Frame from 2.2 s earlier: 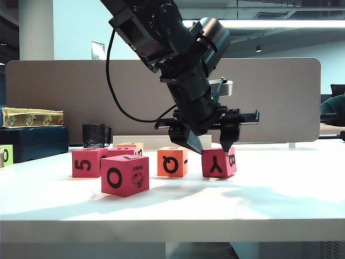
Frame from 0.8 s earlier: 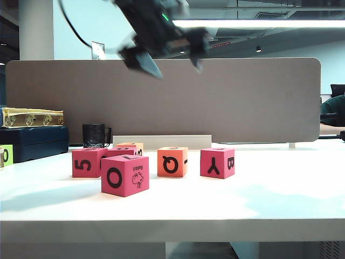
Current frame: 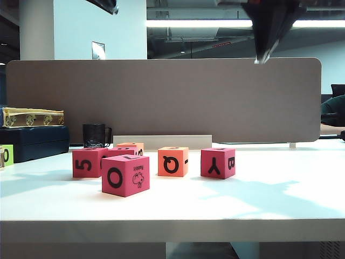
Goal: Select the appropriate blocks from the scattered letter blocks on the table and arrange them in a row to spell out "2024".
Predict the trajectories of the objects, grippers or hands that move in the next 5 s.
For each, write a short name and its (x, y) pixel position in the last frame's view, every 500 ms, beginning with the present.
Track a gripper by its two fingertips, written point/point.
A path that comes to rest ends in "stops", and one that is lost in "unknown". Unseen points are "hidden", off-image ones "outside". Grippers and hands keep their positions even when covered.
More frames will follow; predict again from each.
pink block with Y and B: (218, 163) (218, 163) (218, 163) (215, 163) (212, 163) (208, 162) (198, 162) (182, 162) (173, 163) (168, 163) (167, 163)
orange block with Q: (172, 161) (172, 161) (172, 161) (172, 161) (172, 161) (172, 161) (169, 161) (156, 162) (147, 162) (141, 162) (140, 162)
robot's left gripper: (113, 12)/(115, 12) (102, 1)/(103, 1) outside outside stops
robot's right gripper: (261, 64)/(261, 64) (260, 103)/(260, 103) (247, 147)/(247, 147) (235, 169)/(235, 169) (236, 176)/(236, 176) (230, 173)/(230, 173) (219, 170)/(219, 170) (199, 168)/(199, 168) (185, 162)/(185, 162) (194, 169)/(194, 169) (183, 167)/(183, 167)

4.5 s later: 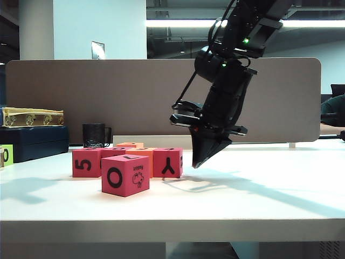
robot's left gripper: outside outside outside (62, 37)/(63, 37) (64, 50)/(65, 50) (39, 15)/(40, 15) outside outside outside outside outside
robot's right gripper: (194, 169)/(194, 169) (183, 167)/(183, 167) (193, 132)/(193, 132) (184, 74)/(184, 74) (183, 70)/(183, 70) (210, 29)/(210, 29) (286, 58)/(286, 58) (311, 96)/(311, 96) (314, 100)/(314, 100) stops

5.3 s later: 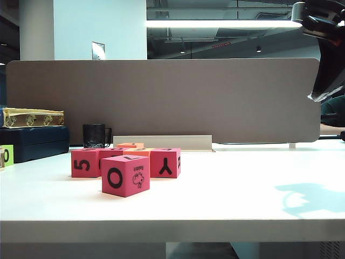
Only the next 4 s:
robot's right gripper: (315, 100)/(315, 100) (315, 100)/(315, 100) (315, 100)/(315, 100) (315, 100)/(315, 100) (316, 100)/(316, 100) outside outside outside outside

